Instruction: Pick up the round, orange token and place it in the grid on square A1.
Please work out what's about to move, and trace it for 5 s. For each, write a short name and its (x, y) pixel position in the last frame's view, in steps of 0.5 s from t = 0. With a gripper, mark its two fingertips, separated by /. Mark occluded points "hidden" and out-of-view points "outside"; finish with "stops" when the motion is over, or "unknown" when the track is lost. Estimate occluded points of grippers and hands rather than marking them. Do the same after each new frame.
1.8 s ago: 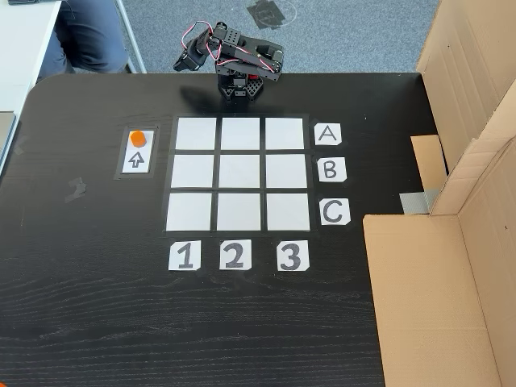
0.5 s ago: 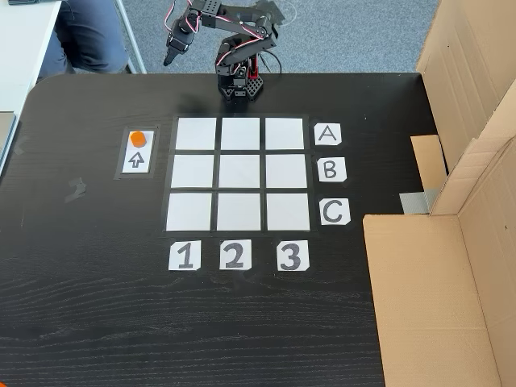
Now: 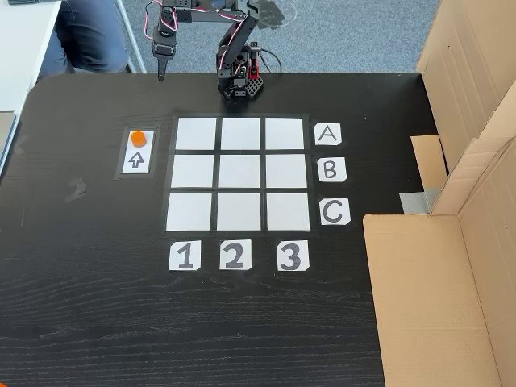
round orange token: (138, 139) (138, 139) (138, 139) (138, 139) (138, 139) (138, 139) (138, 139) (138, 139) (137, 137) (128, 126) (130, 101)
gripper: (162, 68)/(161, 81) (150, 90)/(150, 108) (135, 108)/(135, 127) (134, 121)/(136, 139) (136, 127)/(139, 146) (138, 131)/(141, 150) (136, 132)/(139, 150) (136, 133)/(139, 149) (137, 134)/(138, 142) (132, 129)/(133, 137) (123, 95)/(124, 103)

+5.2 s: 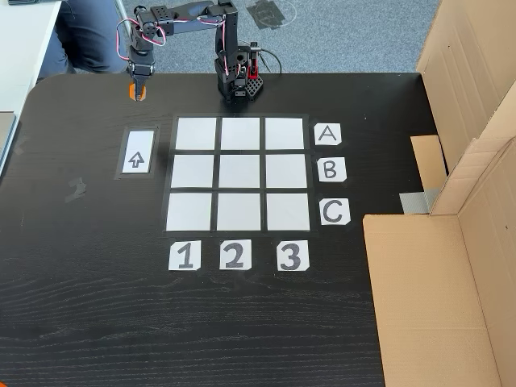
round orange token: (137, 91) (177, 102) (183, 110) (189, 118) (195, 127) stops
gripper: (137, 90)/(138, 98) (176, 100)/(180, 108) (190, 114)/(194, 121) (193, 121)/(198, 128) (193, 125)/(198, 132) (192, 127)/(198, 133) (192, 127)/(197, 134) (190, 126)/(200, 140) (162, 119)/(169, 134) (130, 68)/(130, 83) (144, 34)/(140, 47)

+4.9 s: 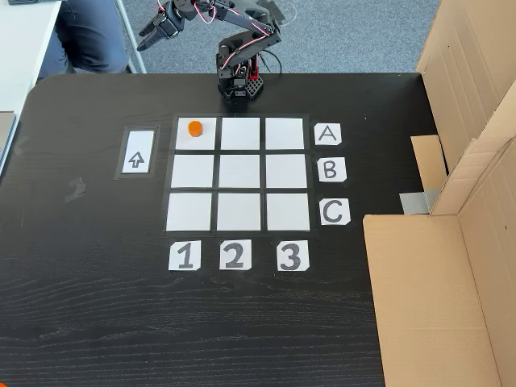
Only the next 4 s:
gripper: (139, 37)/(136, 50) (157, 35)/(153, 42) (165, 46)/(164, 49) (167, 56)/(166, 58) (172, 64)/(172, 64) stops

